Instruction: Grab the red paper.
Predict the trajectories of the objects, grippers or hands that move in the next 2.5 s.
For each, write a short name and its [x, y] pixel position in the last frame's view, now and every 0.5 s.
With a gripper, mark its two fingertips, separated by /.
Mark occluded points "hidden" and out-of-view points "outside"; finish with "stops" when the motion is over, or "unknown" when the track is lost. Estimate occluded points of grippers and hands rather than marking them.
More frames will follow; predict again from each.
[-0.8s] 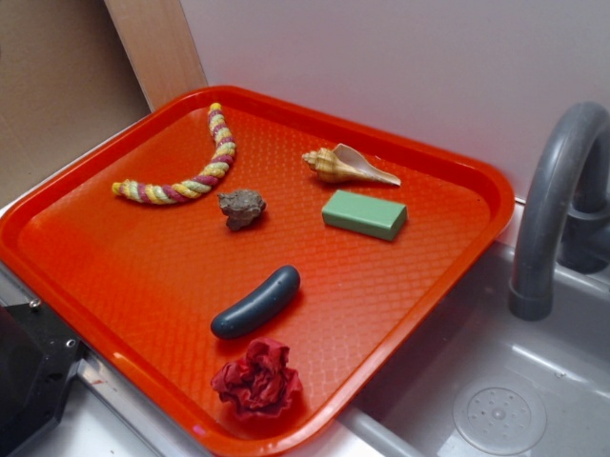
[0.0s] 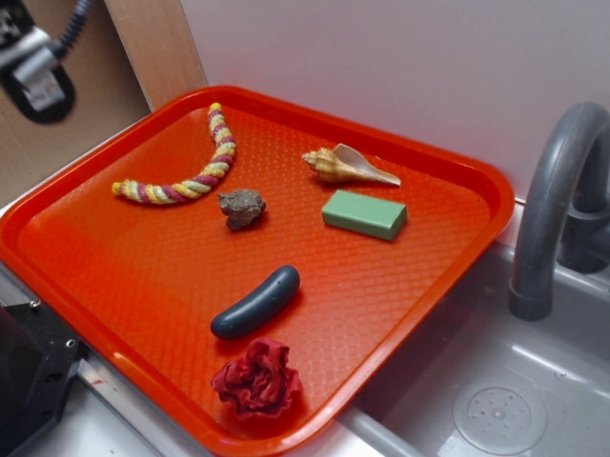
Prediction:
crumpled red paper: [257, 379] [257, 379] [257, 379] [250, 378] [227, 355] [193, 193]
robot's right gripper: [30, 81]/[54, 106] [147, 202]/[174, 251] [242, 293]/[271, 357] [273, 367]/[299, 436] [255, 342]/[275, 391] [184, 134]/[225, 159]

